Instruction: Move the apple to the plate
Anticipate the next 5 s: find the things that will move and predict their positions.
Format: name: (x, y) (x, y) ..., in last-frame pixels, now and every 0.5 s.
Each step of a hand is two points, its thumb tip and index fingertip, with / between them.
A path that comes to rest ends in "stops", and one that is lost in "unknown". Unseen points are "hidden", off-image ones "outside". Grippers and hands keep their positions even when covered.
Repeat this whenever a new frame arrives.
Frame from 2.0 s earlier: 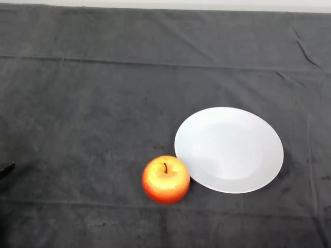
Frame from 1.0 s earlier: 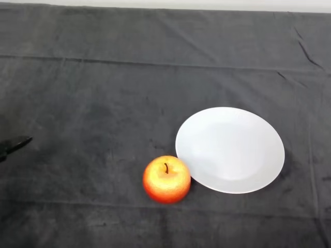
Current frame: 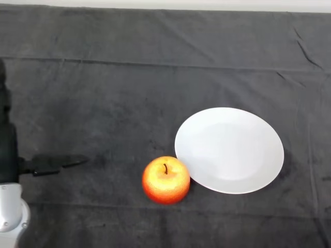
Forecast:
red and yellow apple: (165, 179) (165, 179) (165, 179) (165, 179) (165, 179) (167, 179) (165, 174) (161, 164) (172, 156) (193, 131) (201, 128)
black robot hand: (88, 159)/(0, 58) (116, 175)/(49, 63) (141, 186)/(86, 71) (155, 199)/(112, 82) (171, 207)/(139, 90) (184, 216)/(161, 102) (186, 199)/(192, 151) (179, 192)/(189, 142) (188, 183)/(200, 133) (212, 159)/(223, 108) (218, 154)/(230, 107)

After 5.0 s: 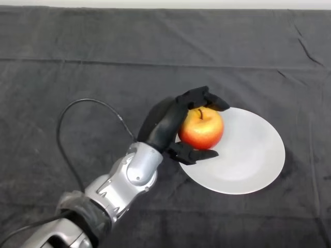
red and yellow apple: (201, 128) (204, 143) (211, 142) (213, 146) (213, 146) (213, 143) (214, 141) stops
black robot hand: (218, 154)/(230, 107) (221, 170)/(233, 125) (227, 169)/(242, 120) (223, 182)/(224, 81) (202, 168)/(197, 62) (166, 144)/(134, 28) (103, 143)/(32, 34) (55, 138)/(0, 41) (24, 134)/(0, 49) stops

